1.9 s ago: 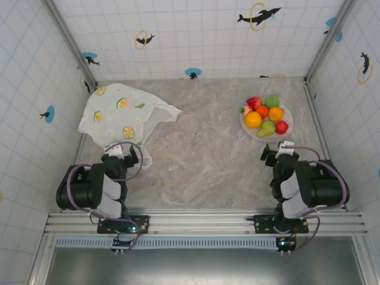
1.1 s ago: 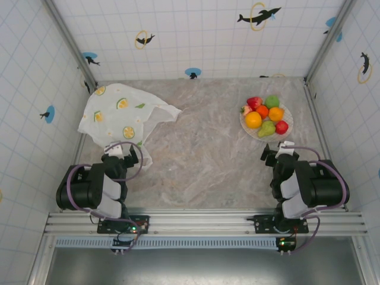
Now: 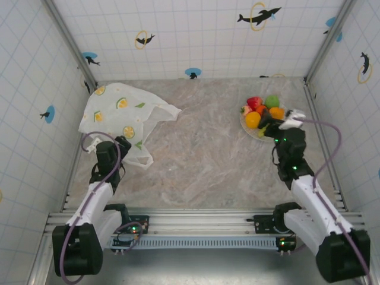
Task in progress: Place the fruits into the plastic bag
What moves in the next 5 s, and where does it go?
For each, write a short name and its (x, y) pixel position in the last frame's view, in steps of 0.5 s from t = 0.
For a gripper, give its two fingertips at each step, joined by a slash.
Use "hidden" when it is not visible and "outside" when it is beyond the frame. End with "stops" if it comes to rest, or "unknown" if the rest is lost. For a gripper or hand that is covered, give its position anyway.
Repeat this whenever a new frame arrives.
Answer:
white lemon-print plastic bag: (124, 118) (126, 117) (145, 121) (151, 124) (149, 124) (150, 125) (156, 131) (158, 133) (158, 134) (170, 136) (177, 135)
robot's left gripper: (111, 152)/(122, 137) (135, 162)/(142, 155) (172, 153)/(172, 153) (168, 159)/(168, 159) (166, 162)/(166, 162) (149, 163)/(160, 162) (133, 135)/(152, 131) (162, 133)/(182, 138) (164, 132)/(179, 138) (177, 126)/(177, 126) (174, 117)/(174, 117)
robot's right gripper: (265, 109)/(286, 115) (218, 129)/(239, 124) (220, 129)/(241, 124) (205, 129)/(221, 118) (194, 118)/(208, 108) (200, 122)/(200, 122) (203, 123)/(203, 123) (204, 123)/(204, 123) (204, 123)/(204, 123) (210, 117)/(211, 117) (206, 125)/(225, 117)

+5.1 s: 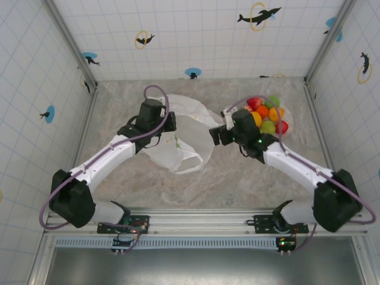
large yellow-orange round fruit: (253, 120) (253, 120) (253, 120) (253, 120) (253, 120) (253, 120) (253, 120) (253, 120) (252, 120) (244, 124) (224, 134)
robot's left gripper: (174, 117)/(174, 117) (175, 117)/(175, 117) (170, 113)/(170, 113) (163, 117)/(163, 117) (164, 117)/(164, 117) (163, 116)/(163, 116) (164, 116)/(164, 116) (164, 119)/(164, 119) stops
robot's right gripper: (210, 131)/(229, 123) (217, 154)/(234, 150) (212, 139)/(217, 139) (211, 134)/(219, 134) (202, 134)/(219, 131) (227, 132)/(247, 131) (244, 115)/(264, 116) (243, 112)/(263, 110) (243, 121)/(260, 117) (244, 120)/(257, 117) (217, 148)/(229, 140)

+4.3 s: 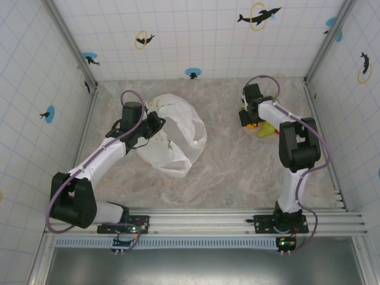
white lemon-print plastic bag: (172, 135) (172, 136) (172, 137) (173, 138) (178, 137) (182, 137) (184, 136) (180, 135) (175, 135) stops
large yellow-orange round fruit: (252, 121) (232, 130) (213, 140) (197, 147) (194, 143) (192, 138) (188, 133) (184, 128) (179, 124) stops
robot's left gripper: (164, 121)/(164, 121) (164, 121)/(164, 121) (165, 122)/(165, 122) (171, 128)/(171, 128) (188, 127)/(188, 127) (194, 127)/(194, 127) (195, 125)/(195, 125) (182, 121)/(182, 121) (176, 126)/(176, 126) stops
robot's right gripper: (244, 121)/(258, 117) (232, 124)/(246, 119) (201, 169)/(210, 158) (193, 143)/(206, 136) (199, 132)/(212, 133) (193, 132)/(204, 137) (184, 132)/(197, 139) (190, 136)/(201, 138) (199, 148)/(211, 142) (242, 127)/(261, 128) (259, 129)/(278, 136)

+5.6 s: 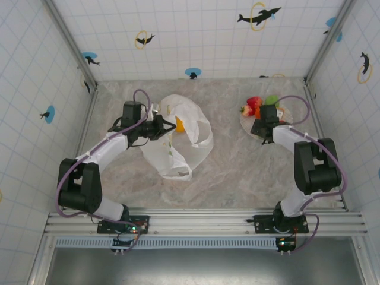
white lemon-print plastic bag: (176, 136) (176, 136) (176, 137) (176, 137) (177, 137) (177, 137) (179, 138) (183, 138) (182, 137) (181, 137) (180, 134)
green pear: hidden (264, 129) (262, 127) (263, 129) (249, 139) (215, 154) (198, 150) (198, 142) hidden hidden hidden
robot's left gripper: (175, 127)/(175, 127) (176, 127)/(176, 127) (176, 127)/(176, 127) (176, 128)/(176, 128) (175, 128)/(175, 128) (178, 129)/(178, 129) (182, 131)/(182, 131) (188, 130)/(188, 130) (190, 126)/(190, 126) (190, 126)/(190, 126) (180, 124)/(180, 124)
robot's right gripper: (257, 127)/(274, 133) (254, 125)/(271, 130) (254, 119)/(269, 124) (256, 121)/(268, 124) (244, 128)/(256, 128) (205, 165)/(214, 157) (190, 151)/(200, 143) (194, 137)/(205, 139) (180, 134)/(192, 138) (181, 137)/(194, 140) (201, 144)/(214, 142)

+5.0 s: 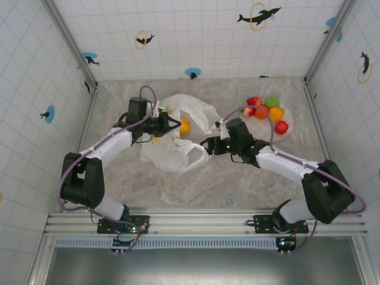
red apple: (281, 127) (281, 127) hidden hidden (279, 128) hidden (221, 144) (209, 141) (195, 137) hidden hidden
robot's right gripper: (201, 144)/(214, 142) (219, 136)/(232, 131) (270, 120)/(290, 126) (273, 123)/(291, 128) (275, 123)/(287, 127) (275, 123)/(286, 126) (224, 139)/(234, 135) (199, 144)/(207, 139) (192, 135)/(201, 133) (183, 141)/(192, 140) (171, 140)/(183, 141)

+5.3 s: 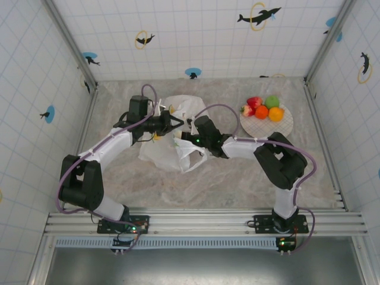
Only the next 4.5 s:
yellow-orange pear: (276, 114) (276, 114) (276, 114) (276, 114) (276, 114) (276, 114) (278, 117) (280, 121) (221, 138) (202, 143)
robot's right gripper: (171, 141)/(182, 142) (188, 145)/(201, 142) (212, 128)/(225, 123) (267, 113)/(285, 119) (273, 105)/(288, 114) (270, 107)/(284, 116) (273, 110)/(284, 117) (274, 114)/(285, 121) (217, 141)/(227, 137) (196, 145)/(205, 140)

